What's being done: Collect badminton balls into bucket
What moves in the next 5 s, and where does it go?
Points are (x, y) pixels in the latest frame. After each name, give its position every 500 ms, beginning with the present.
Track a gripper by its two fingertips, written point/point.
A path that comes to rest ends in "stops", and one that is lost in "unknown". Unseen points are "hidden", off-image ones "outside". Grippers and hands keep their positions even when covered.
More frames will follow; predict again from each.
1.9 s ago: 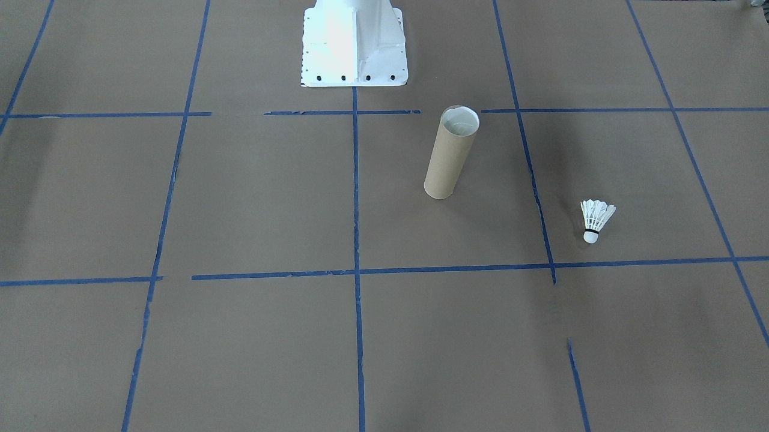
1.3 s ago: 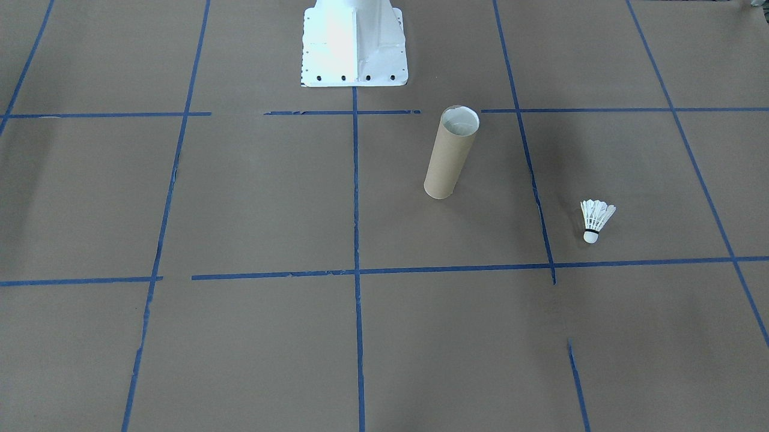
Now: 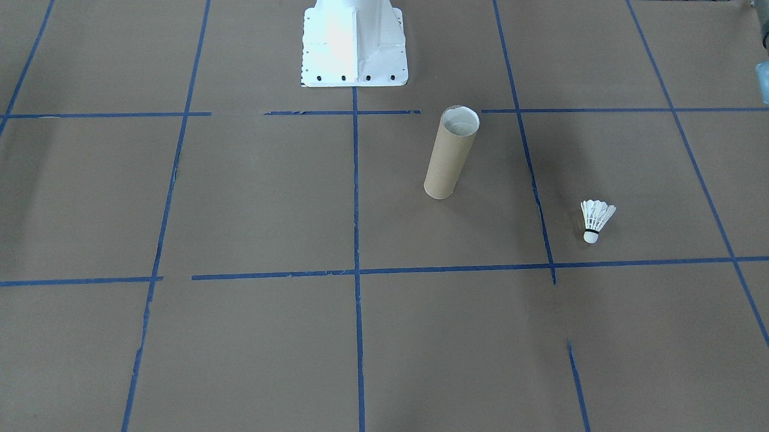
white feather shuttlecock: (595, 220) (595, 220) (595, 220) (595, 220) (595, 220) (594, 219) (593, 217) (594, 212) (606, 194) (617, 177) (568, 146)
black robot gripper: outside outside (653, 211)/(650, 206) (621, 206)/(618, 201) (607, 209)/(604, 204) (605, 213)/(603, 208) (602, 211)/(601, 207) (601, 206)/(600, 202) (612, 187)/(610, 183) (622, 167)/(620, 164) (567, 136)/(565, 131)

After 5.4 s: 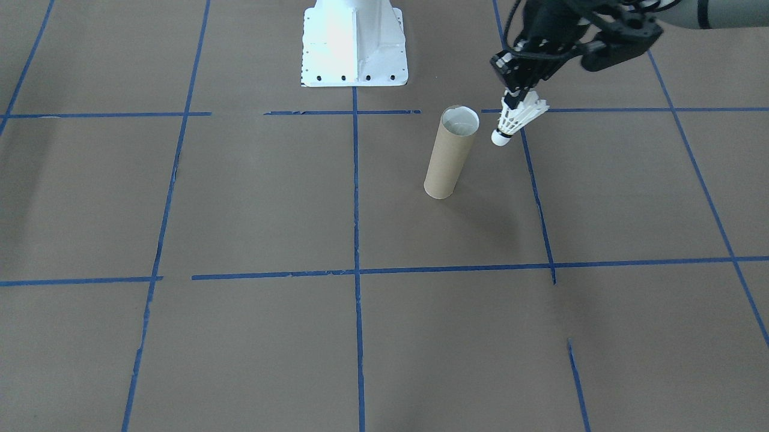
white feather shuttlecock: (517, 119) (493, 107) (473, 103) (463, 117) (459, 124) stops
black robot gripper: (511, 107)/(509, 102) (484, 99)/(484, 94) (462, 96)/(462, 91) (452, 106)/(452, 101) (493, 127)/(493, 121) (574, 157)/(573, 151) outside outside outside outside outside

